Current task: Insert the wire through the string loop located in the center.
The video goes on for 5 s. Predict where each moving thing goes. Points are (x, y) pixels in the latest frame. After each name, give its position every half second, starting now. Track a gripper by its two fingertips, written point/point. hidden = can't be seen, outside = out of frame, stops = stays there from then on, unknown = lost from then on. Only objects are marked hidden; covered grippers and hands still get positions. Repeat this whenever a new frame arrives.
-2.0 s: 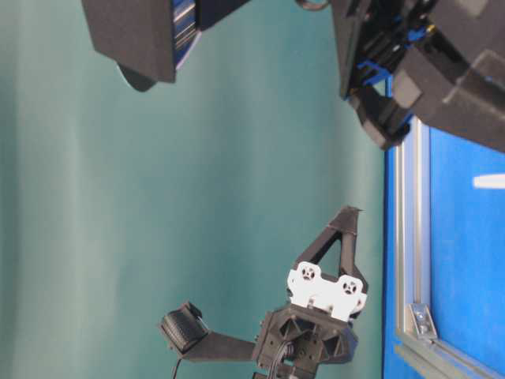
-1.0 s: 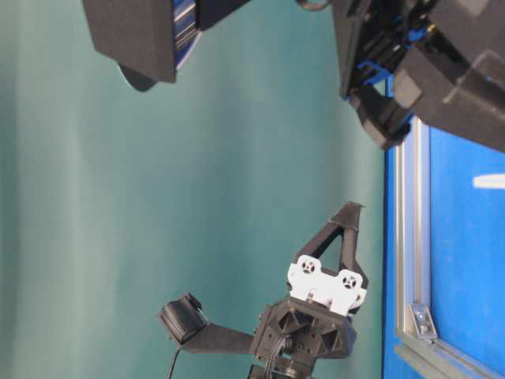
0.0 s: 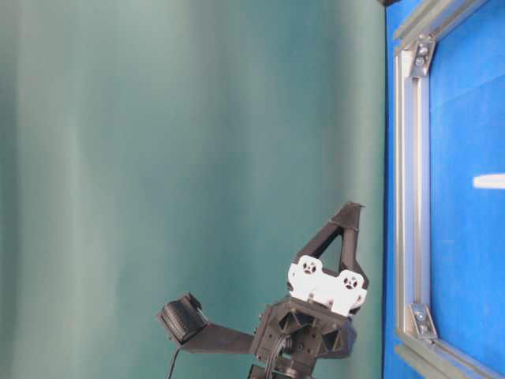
black USB wire: hidden hidden (499, 118) (497, 122) (497, 122) (496, 122) (495, 123) (495, 130) (499, 175) (500, 216) (500, 221)
left gripper: (360, 205)/(355, 203) (361, 205)/(357, 204) (363, 207)/(358, 205) (363, 207)/(358, 205) (363, 207)/(358, 205) (363, 207)/(358, 205) (363, 207)/(358, 205) (363, 207)/(358, 205) (363, 207)/(358, 205) (363, 207)/(358, 205) (398, 224)/(391, 221)
right gripper: outside outside (502, 66)/(494, 70) (499, 69)/(490, 73) (499, 69)/(490, 73) (497, 70)/(489, 74) (496, 70)/(487, 75) (496, 79)/(487, 84) (502, 134)/(494, 138) (503, 171)/(496, 175) (503, 175)/(496, 179)

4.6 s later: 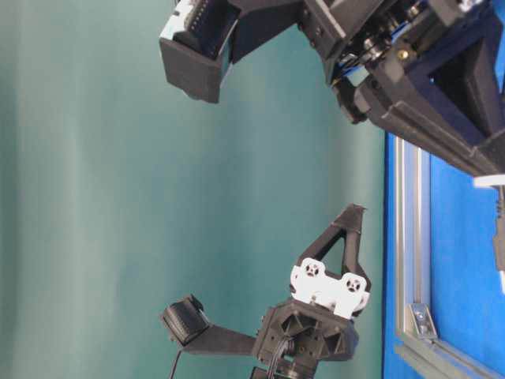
left gripper: (363, 207)/(358, 205) (408, 229)/(400, 225) (453, 252)/(441, 245) (483, 265)/(459, 254) (497, 268)/(457, 252) (502, 266)/(455, 249) (503, 262)/(468, 244) (503, 257)/(490, 236) (503, 256)/(492, 237) (503, 256)/(497, 238) (503, 258)/(500, 246)

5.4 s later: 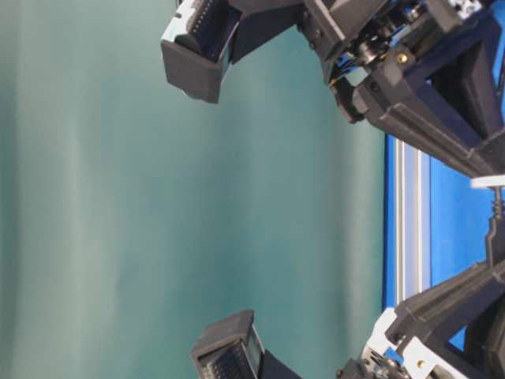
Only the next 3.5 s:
black USB wire: (497, 215) (492, 201) (503, 283) (500, 327) (498, 332) hidden hidden hidden
right gripper: (503, 177)/(493, 182) (503, 158)/(483, 181) (503, 156)/(494, 177) (503, 156)/(494, 177) (503, 156)/(494, 177) (492, 154)/(476, 175) (459, 148)/(429, 172) (426, 142)/(383, 168)

